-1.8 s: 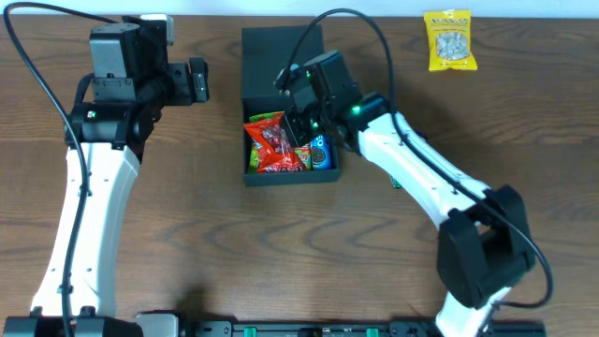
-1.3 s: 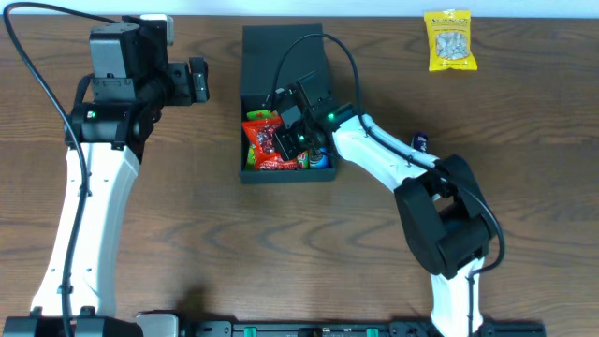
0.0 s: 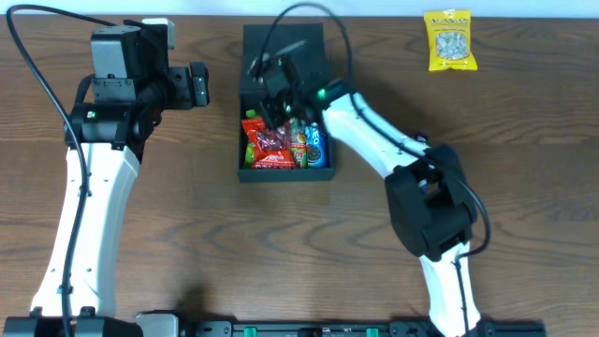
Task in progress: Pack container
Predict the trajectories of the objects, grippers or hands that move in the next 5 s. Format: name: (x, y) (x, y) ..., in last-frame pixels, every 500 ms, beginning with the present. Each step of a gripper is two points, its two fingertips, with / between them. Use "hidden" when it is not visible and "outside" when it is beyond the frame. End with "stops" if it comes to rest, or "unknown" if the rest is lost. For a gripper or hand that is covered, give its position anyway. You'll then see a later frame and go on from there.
yellow candy bag: (450, 40) (450, 40) (450, 40) (451, 40) (452, 39) (453, 35) (426, 32) (362, 64) (271, 126) stops
left gripper: (205, 69)/(206, 101) (205, 70)/(206, 102) (205, 70)/(206, 102) (205, 70)/(206, 102) (205, 69)/(206, 101) (204, 66)/(206, 98) (203, 61)/(205, 93) (196, 57)/(199, 90) (183, 55)/(188, 88) stops
right gripper: (267, 116)/(271, 122) (398, 45)/(398, 66) (444, 26)/(441, 53) (440, 27)/(438, 49) (442, 36)/(441, 49) (444, 32)/(444, 43) (422, 30)/(423, 41) (357, 61)/(358, 71) (258, 120)/(261, 129) (263, 114)/(267, 124) (269, 108)/(273, 118)

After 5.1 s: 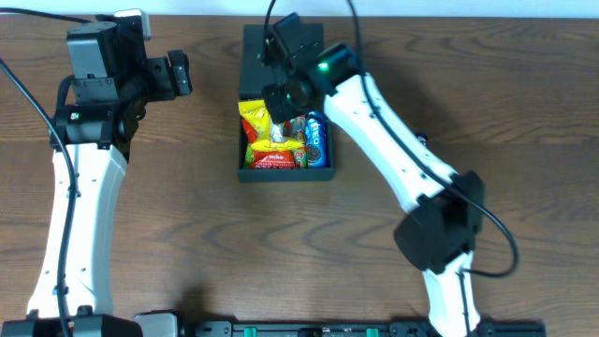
yellow candy bag: (269, 125) (267, 125) (265, 125) (262, 127) (257, 126) (260, 123) (254, 117) (260, 119) (260, 118) (264, 123) (266, 128)
right gripper: (270, 107)/(274, 117) (271, 106)/(276, 116) (272, 105)/(277, 114) (267, 121)/(271, 128) (266, 122)/(271, 129) (270, 102)/(274, 108) (266, 118)/(271, 124) (254, 95)/(257, 101) (252, 110)/(254, 117) (260, 124)/(262, 130) (260, 127)/(262, 134)

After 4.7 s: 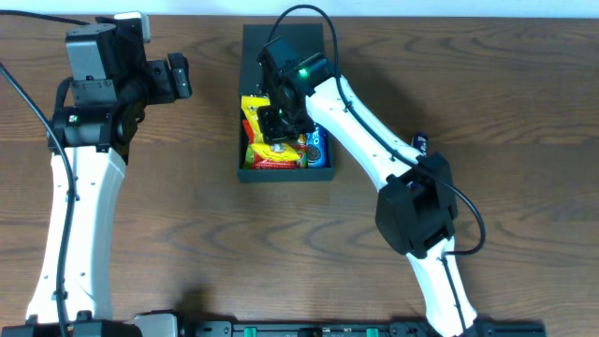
left gripper: (184, 61)/(188, 94) (184, 61)/(188, 94) (184, 61)/(188, 94) (184, 61)/(188, 94) (184, 61)/(188, 94) (184, 61)/(188, 94) (184, 61)/(188, 94) (184, 61)/(188, 94) (185, 63)/(189, 95) (185, 65)/(189, 97) (193, 73)/(197, 102)
right gripper: (263, 127)/(265, 134) (258, 127)/(260, 134) (259, 130)/(261, 137) (258, 131)/(260, 137) (269, 106)/(271, 112) (260, 117)/(264, 124) (257, 119)/(260, 125) (254, 108)/(256, 114) (255, 118)/(258, 125) (256, 129)/(260, 136) (270, 131)/(274, 137)

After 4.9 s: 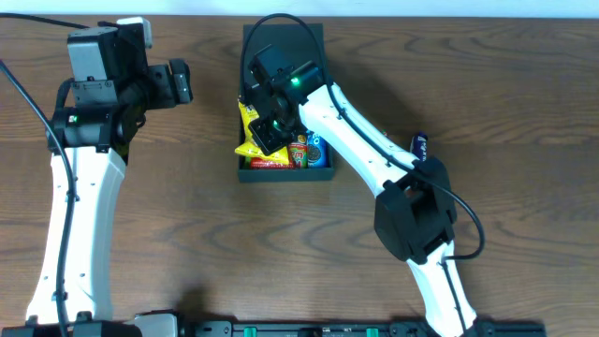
red and green chocolate bar: (389, 159) (389, 159) (389, 159) (389, 159) (389, 159) (389, 159) (389, 159) (385, 138) (358, 128) (315, 136) (299, 139)
left gripper: (185, 66)/(190, 98) (224, 98)/(225, 118) (262, 129)/(261, 138) (269, 136)/(267, 143) (268, 135)/(266, 141) (264, 100)/(262, 107) (256, 81)/(255, 88) (228, 70)/(228, 76) (210, 65)/(210, 72) (206, 66)/(206, 73) (205, 66)/(205, 73)
right gripper: (257, 138)/(262, 144) (321, 103)/(323, 109) (384, 68)/(385, 74) (399, 68)/(399, 75) (401, 75)/(402, 85) (382, 127)/(394, 127) (377, 147)/(388, 143) (375, 123)/(384, 120) (355, 105)/(366, 102) (324, 102)/(337, 99) (361, 119)/(377, 119)

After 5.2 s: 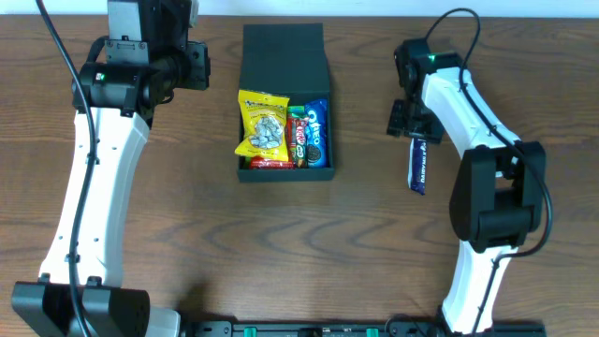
dark green box with hinged lid: (285, 104) (285, 104) (285, 104) (285, 104) (285, 104) (285, 104) (285, 104) (285, 104) (285, 99) (286, 88) (285, 122)
dark blue chocolate bar: (418, 163) (418, 163) (402, 148) (371, 143) (339, 139) (308, 134) stops
left gripper: (205, 66)/(205, 73) (205, 62)/(205, 68) (205, 61)/(205, 67) (210, 63)/(210, 69) (215, 65)/(215, 71) (220, 66)/(220, 72) (215, 71)/(216, 75) (238, 71)/(238, 75) (241, 59)/(241, 63) (237, 36)/(237, 41) (241, 44)/(241, 48)
right gripper: (394, 131)/(412, 134) (413, 144)/(424, 146) (399, 128)/(410, 130) (384, 107)/(392, 112) (369, 86)/(374, 95) (355, 66)/(356, 77) (334, 87)/(335, 91) (330, 78)/(331, 81) (332, 64)/(332, 68) (338, 43)/(338, 58) (330, 63)/(331, 66)

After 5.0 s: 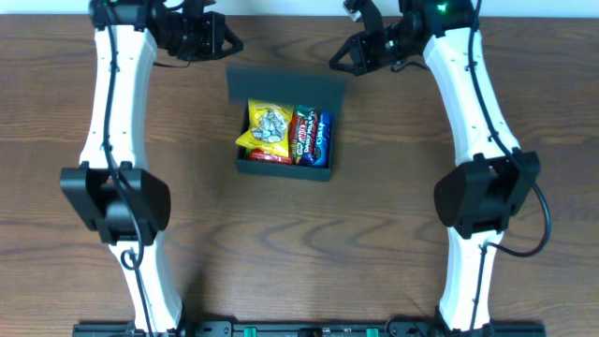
dark green box with hinged lid: (285, 122) (285, 130) (286, 136) (290, 134) stops
left gripper: (241, 44)/(241, 48) (235, 89)/(235, 92) (232, 126)/(232, 130) (240, 122)/(240, 126) (236, 68)/(236, 74) (278, 140)/(277, 145) (280, 147)/(279, 152) (279, 149)/(278, 154) (268, 159)/(267, 163) (262, 216)/(262, 220) (271, 241)/(271, 244)
right gripper: (330, 63)/(331, 66) (340, 92)/(341, 96) (346, 114)/(347, 117) (347, 104)/(348, 108) (384, 87)/(385, 92) (379, 159)/(380, 164) (321, 187)/(323, 191) (314, 176)/(315, 181) (331, 191)/(331, 196) (357, 234)/(358, 239) (354, 257)/(355, 262)

